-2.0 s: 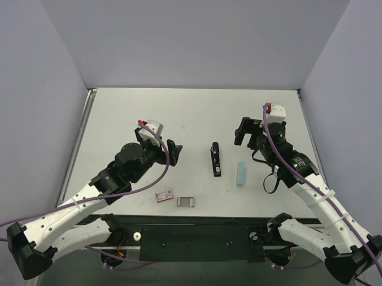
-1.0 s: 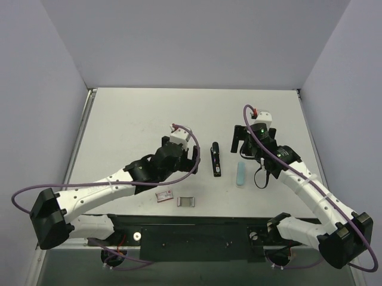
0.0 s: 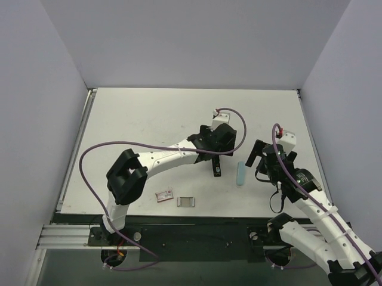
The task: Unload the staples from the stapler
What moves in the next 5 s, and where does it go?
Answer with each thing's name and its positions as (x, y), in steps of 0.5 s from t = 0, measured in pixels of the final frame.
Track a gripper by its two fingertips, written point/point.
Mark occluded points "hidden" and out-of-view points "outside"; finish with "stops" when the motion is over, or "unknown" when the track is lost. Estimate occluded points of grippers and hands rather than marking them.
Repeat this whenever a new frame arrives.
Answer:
black stapler: (215, 159) (215, 159) (215, 159) (215, 159) (215, 159) (215, 159) (209, 164) (207, 171) (209, 180) (208, 191) (207, 204)
robot's left gripper: (209, 144)/(229, 147) (210, 146)/(229, 147) (210, 146)/(226, 146) (210, 148)/(223, 148) (210, 148)/(220, 148) (211, 149)/(218, 149) (209, 151)/(216, 153) (208, 155)/(215, 159) (212, 165)/(217, 171) (212, 182)/(214, 188) (213, 191)/(212, 198)
robot's right gripper: (251, 157)/(271, 164) (249, 161)/(269, 167) (248, 164)/(268, 169) (247, 165)/(267, 171) (246, 166)/(266, 171) (246, 166)/(266, 171) (247, 166)/(267, 171) (248, 165)/(269, 169) (239, 168)/(256, 165) (224, 192)/(233, 178) (222, 199)/(227, 185)

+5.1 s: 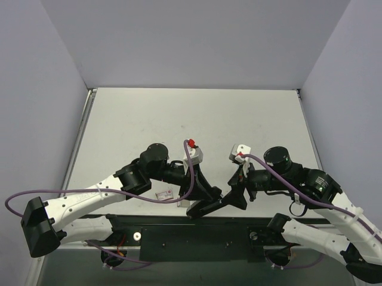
black stapler: (207, 206) (207, 206) (207, 206) (206, 206) (205, 206) (204, 206) (202, 206) (199, 205) (195, 205) (192, 205) (189, 206)
robot's left gripper: (213, 191)/(212, 199) (213, 192)/(212, 199) (213, 191)/(212, 199) (212, 192)/(211, 199) (212, 192)/(211, 199) (213, 192)/(212, 199) (211, 191)/(210, 199) (208, 190)/(208, 198) (205, 190)/(205, 197) (202, 189)/(203, 197) (199, 191)/(200, 198)
robot's right gripper: (222, 199)/(226, 185) (220, 200)/(222, 189) (218, 202)/(219, 195) (217, 200)/(217, 198) (217, 201)/(218, 199) (217, 201)/(217, 200) (216, 201)/(216, 200) (213, 201)/(213, 199) (210, 201)/(210, 199) (207, 202)/(207, 200) (204, 204)/(204, 203)

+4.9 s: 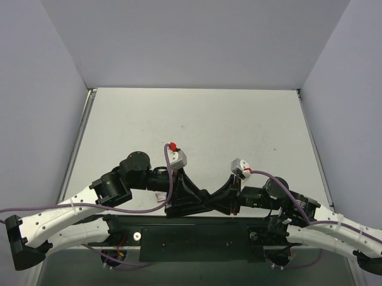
black stapler: (189, 206) (186, 207) (183, 206) (181, 205) (196, 182) (197, 171) (196, 163) (194, 157) (190, 152) (186, 150) (185, 145)
small silver staple strip: hidden hidden hidden hidden hidden hidden hidden hidden (199, 170) (192, 171) (190, 174)
robot's left gripper: (200, 191)/(201, 198) (198, 192)/(199, 200) (196, 192)/(197, 199) (195, 190)/(196, 197) (191, 148)/(193, 155) (190, 144)/(193, 151) (189, 138)/(193, 144) (188, 133)/(194, 137) (184, 128)/(190, 131) (181, 123)/(187, 125) (187, 117)/(193, 119)
robot's right gripper: (204, 204)/(204, 202) (201, 207)/(201, 205) (199, 207)/(199, 205) (197, 206)/(198, 204) (203, 232)/(203, 232) (207, 230)/(207, 230) (209, 212)/(209, 212) (220, 165)/(220, 165) (209, 148)/(209, 148) (191, 156)/(191, 156) (179, 159)/(179, 159)

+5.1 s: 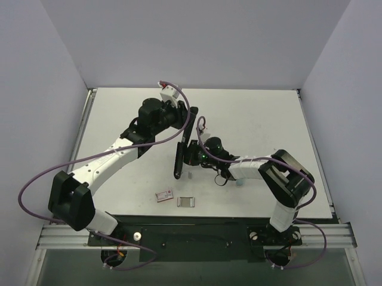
black stapler: (185, 143) (188, 137) (185, 134) (180, 131) (173, 136) (171, 147) (178, 157) (187, 171) (192, 181) (197, 194) (204, 206)
small silver staple strip: (190, 175) (199, 173) (199, 172) (199, 172) (199, 172) hidden (199, 172) (199, 172) hidden hidden (199, 172)
robot's left gripper: (189, 113)/(195, 115) (192, 107)/(198, 110) (184, 104)/(191, 107) (172, 105)/(179, 108) (159, 112)/(166, 113) (155, 125)/(162, 126) (167, 141)/(172, 143) (180, 155)/(183, 158) (186, 164)/(187, 169) (197, 180)/(196, 186) (204, 189)/(204, 196)
robot's right gripper: (177, 158)/(177, 158) (180, 147)/(180, 147) (196, 146)/(196, 146) (200, 164)/(200, 164) (189, 182)/(189, 182) (192, 165)/(192, 165) (196, 153)/(196, 153) (211, 165)/(211, 165) (215, 195)/(215, 195) (212, 200)/(212, 200) (208, 202)/(208, 202)

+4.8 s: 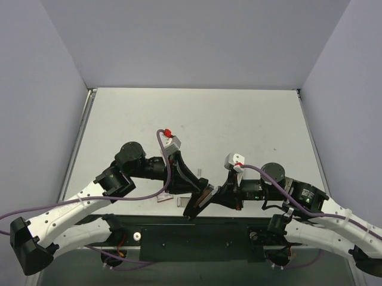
black stapler: (201, 200) (209, 214) (205, 201) (200, 188) (177, 142) (154, 119) (145, 120) (145, 124) (145, 128) stops
robot's left gripper: (201, 184)/(200, 190) (210, 203)/(209, 210) (205, 200)/(205, 208) (192, 181)/(195, 189) (167, 135)/(175, 139) (149, 115)/(157, 116) (140, 114)/(147, 115) (142, 118)/(149, 119) (142, 120)/(150, 120) (137, 118)/(154, 118) (168, 132)/(186, 135)
robot's right gripper: (209, 200)/(209, 200) (213, 212)/(213, 212) (212, 208)/(212, 208) (215, 186)/(215, 186) (222, 177)/(230, 172) (222, 180)/(230, 176) (220, 188)/(227, 184) (220, 195)/(227, 191) (219, 194)/(227, 190) (220, 186)/(233, 182) (237, 168)/(254, 169)

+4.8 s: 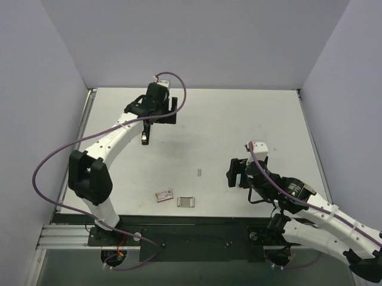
light blue stapler: (241, 173) (241, 173) (240, 173) (239, 173) (235, 172) (207, 161) (195, 159) (189, 160) stops
robot's left gripper: (155, 118)/(173, 119) (177, 151)/(195, 157) (172, 172)/(190, 178) (170, 175)/(188, 180) (168, 178)/(186, 183) (158, 176)/(177, 179) (149, 177)/(169, 179) (149, 178)/(168, 180) (149, 178)/(169, 181) (152, 171)/(172, 175) (167, 155)/(187, 162)
robot's right gripper: (228, 174)/(245, 172) (242, 164)/(259, 167) (234, 165)/(249, 169) (234, 168)/(245, 171) (235, 167)/(238, 168) (207, 150)/(211, 152) (188, 151)/(191, 153) (188, 156)/(191, 158) (183, 155)/(191, 160) (194, 143)/(207, 152) (226, 156)/(241, 161)

